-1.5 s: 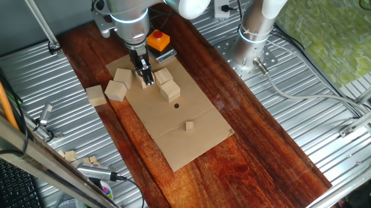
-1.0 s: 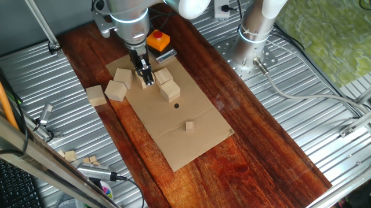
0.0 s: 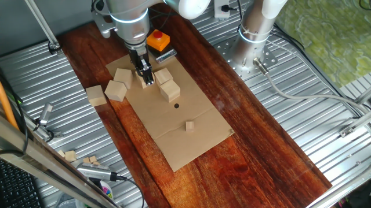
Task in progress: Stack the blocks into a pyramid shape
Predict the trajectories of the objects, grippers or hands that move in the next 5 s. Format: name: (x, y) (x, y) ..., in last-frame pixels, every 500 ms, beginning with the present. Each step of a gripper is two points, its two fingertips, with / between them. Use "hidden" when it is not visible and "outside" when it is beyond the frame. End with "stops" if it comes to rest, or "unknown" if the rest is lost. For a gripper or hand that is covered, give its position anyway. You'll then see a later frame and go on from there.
gripper: (149, 84)/(138, 66) (148, 81)/(139, 72) (144, 77)/(143, 76) (144, 77)/(144, 77) (144, 77)/(144, 77) (144, 77)/(144, 77) (144, 77)/(144, 77) (144, 77)/(144, 77) (144, 77)/(144, 77) (144, 82)/(144, 82) (145, 86)/(145, 86)

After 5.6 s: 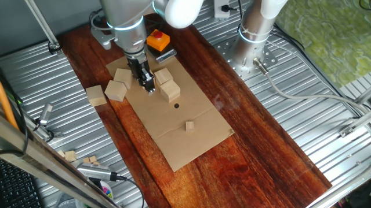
gripper: (149, 92)/(144, 86) (152, 97)/(143, 84) (152, 96)/(145, 87) (155, 92)/(147, 83) (154, 88)/(147, 79) (154, 80)/(149, 74) (153, 86)/(148, 79) stops

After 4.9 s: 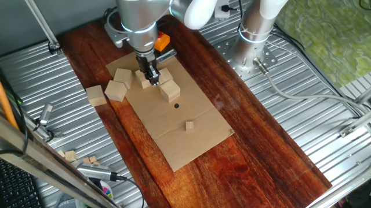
gripper: (153, 85)/(149, 79) (157, 86)/(150, 76) (172, 82)/(166, 72) (172, 82)/(166, 72) (171, 82)/(165, 72) (171, 82)/(165, 72) (171, 82)/(165, 72) (172, 82)/(165, 72) (172, 82)/(165, 72) (171, 84)/(164, 74) (169, 90)/(163, 80)

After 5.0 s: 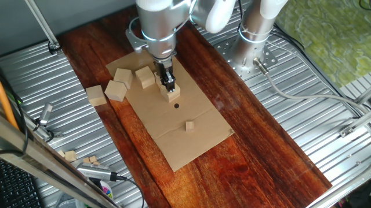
gripper: (170, 91)/(163, 81) (173, 96)/(166, 83) (176, 99)/(168, 85) (176, 100)/(169, 86) (175, 100)/(169, 90) (174, 99)/(169, 89) (172, 100)/(167, 90) (173, 100)/(167, 90) (174, 101)/(168, 90) (174, 99)/(168, 89) (176, 98)/(169, 87)

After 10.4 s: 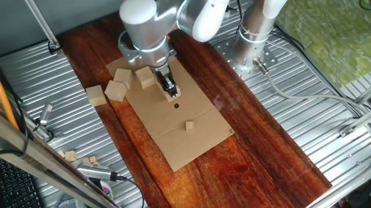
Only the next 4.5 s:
large wooden cube: (170, 91) (171, 91) (171, 91) (171, 91) (169, 95) (165, 101) (163, 107) (161, 113) (159, 117) (159, 118)
gripper: (173, 96)/(167, 86) (173, 96)/(167, 86) (173, 96)/(168, 86) (172, 96)/(167, 87) (169, 100)/(165, 90) (166, 107)/(162, 96) (163, 115)/(159, 103) (162, 118)/(157, 107) (160, 124)/(155, 112) (160, 123)/(155, 112)

